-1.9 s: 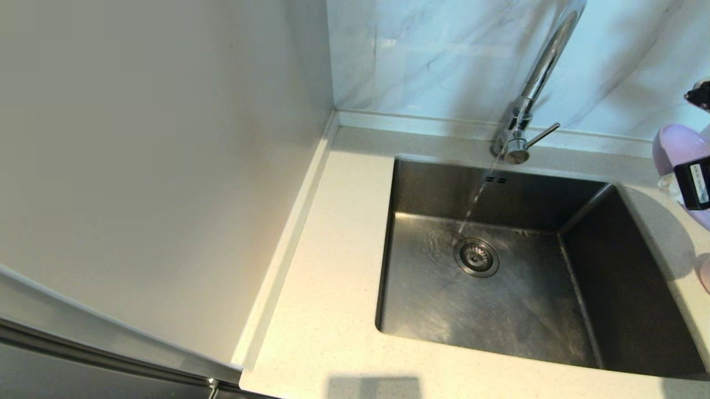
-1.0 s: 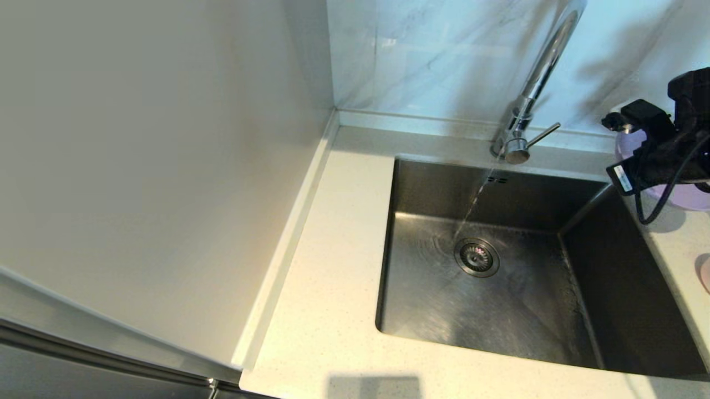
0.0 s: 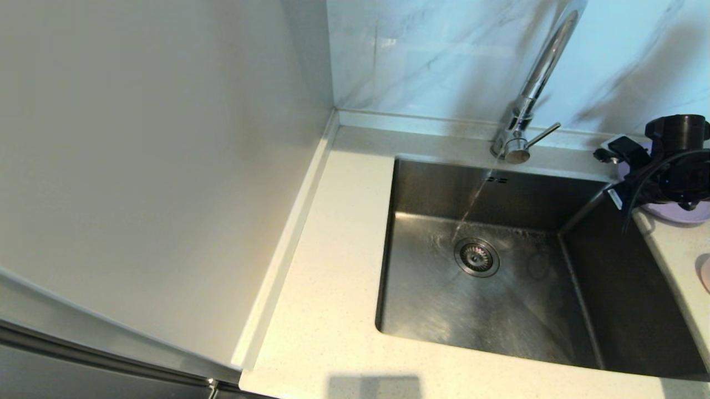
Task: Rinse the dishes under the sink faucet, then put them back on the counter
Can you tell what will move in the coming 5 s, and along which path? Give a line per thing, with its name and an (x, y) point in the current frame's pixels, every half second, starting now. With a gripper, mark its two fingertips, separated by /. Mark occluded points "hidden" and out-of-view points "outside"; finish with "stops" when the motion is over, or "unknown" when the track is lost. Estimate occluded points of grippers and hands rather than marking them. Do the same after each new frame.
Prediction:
black gripper with white-wrapped fingers: (621, 193)/(627, 184) (617, 193)/(622, 180) (620, 195)/(632, 153) (647, 175)/(680, 127) outside outside (642, 202)/(637, 186) (597, 196)/(591, 182) (559, 180)/(554, 167) (549, 162)/(545, 152) (546, 154)/(542, 144)

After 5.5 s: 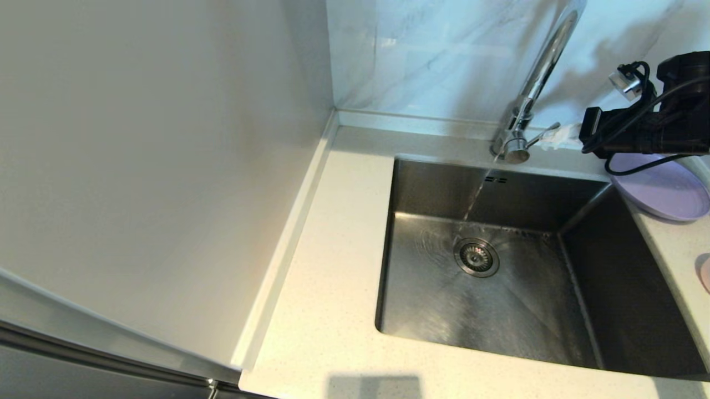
black gripper with white-wrapped fingers: (543, 146)/(539, 137) (545, 133)/(542, 125) (548, 120)/(545, 112) (572, 107)/(569, 99) (648, 125)/(650, 115) outside outside outside outside outside outside

